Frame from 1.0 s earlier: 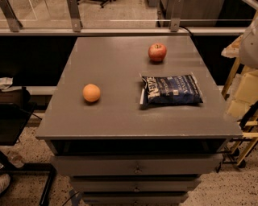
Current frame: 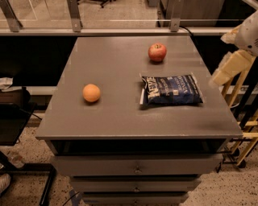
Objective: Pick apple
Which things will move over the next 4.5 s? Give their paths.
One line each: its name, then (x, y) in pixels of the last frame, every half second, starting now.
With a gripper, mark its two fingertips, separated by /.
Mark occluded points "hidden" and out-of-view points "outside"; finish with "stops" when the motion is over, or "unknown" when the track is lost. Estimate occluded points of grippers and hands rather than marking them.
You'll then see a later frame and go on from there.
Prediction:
robot gripper: (211, 85)/(222, 39) (204, 80)/(218, 38) (196, 76)/(214, 37) (185, 68)/(207, 35) (168, 62)/(191, 32) (156, 61)/(178, 32) (151, 61)/(172, 36) (149, 61)/(165, 40) (151, 59)/(156, 47) (149, 56)/(154, 44)

